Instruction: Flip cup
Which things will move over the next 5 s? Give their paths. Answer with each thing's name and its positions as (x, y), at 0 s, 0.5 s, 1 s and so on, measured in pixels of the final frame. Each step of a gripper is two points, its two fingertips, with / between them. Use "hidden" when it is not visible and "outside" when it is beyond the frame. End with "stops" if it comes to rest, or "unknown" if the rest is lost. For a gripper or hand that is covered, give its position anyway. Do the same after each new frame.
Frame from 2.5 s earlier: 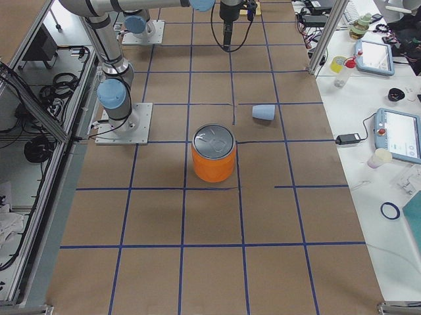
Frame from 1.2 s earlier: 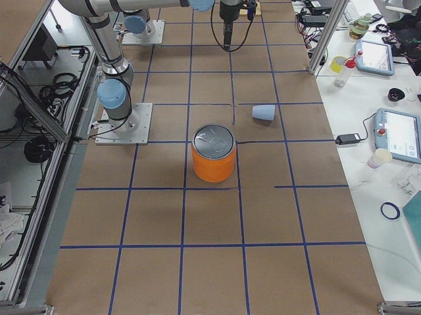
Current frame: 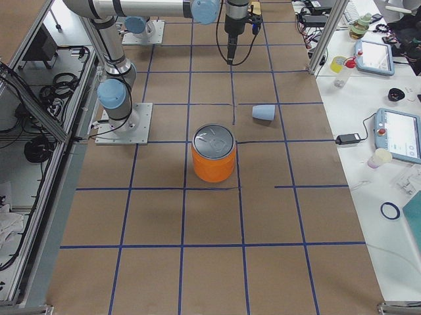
light blue cup: (264, 112) (264, 112) (264, 112) (264, 112) (264, 111) (269, 100) (267, 85) (255, 66) (248, 57) (243, 57) (239, 56)
robot's right gripper: (232, 52)/(230, 64) (246, 67)/(244, 80) (259, 87)/(258, 100) (263, 102)/(261, 114) (263, 106)/(261, 118) (269, 103)/(268, 114) (265, 80)/(271, 89) (250, 62)/(261, 66) (241, 57)/(253, 58) (235, 57)/(247, 57) (234, 59)/(246, 59)

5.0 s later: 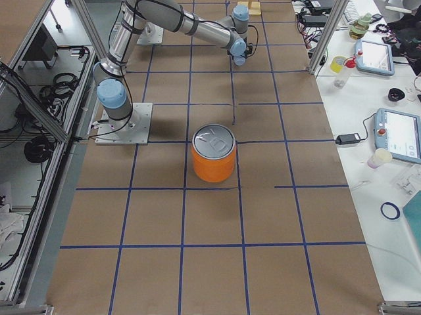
robot's left gripper: outside outside outside outside outside outside (240, 14)/(241, 16) (243, 33)/(245, 34) (244, 42)/(245, 42) (243, 47)/(244, 46) (242, 49)/(244, 47)
robot's right gripper: (234, 59)/(246, 59) (233, 58)/(247, 58) (235, 51)/(250, 52) (237, 47)/(251, 53) (243, 56)/(251, 67) (233, 52)/(238, 65) (228, 54)/(229, 66) (230, 49)/(230, 62) (232, 44)/(231, 57) (232, 50)/(232, 61) (232, 50)/(232, 62)

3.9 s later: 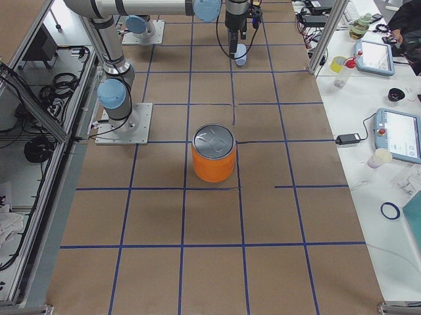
light blue cup: (241, 55) (241, 55) (241, 55) (241, 55) (241, 55) (242, 54) (243, 53) (245, 44) (248, 30) (249, 25) (249, 25)
robot's left gripper: (244, 40)/(245, 40) (243, 46)/(245, 45) (242, 48)/(244, 47) (242, 50)/(244, 48) (244, 50)/(245, 49) (245, 47)/(245, 46) (246, 45)/(246, 45) (249, 34)/(249, 34) (250, 23)/(250, 23) stops

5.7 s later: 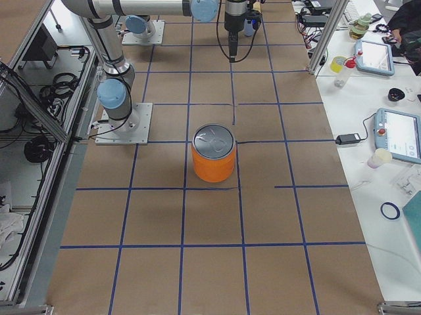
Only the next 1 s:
robot's left gripper: (252, 18)/(251, 23) (246, 4)/(245, 13) outside

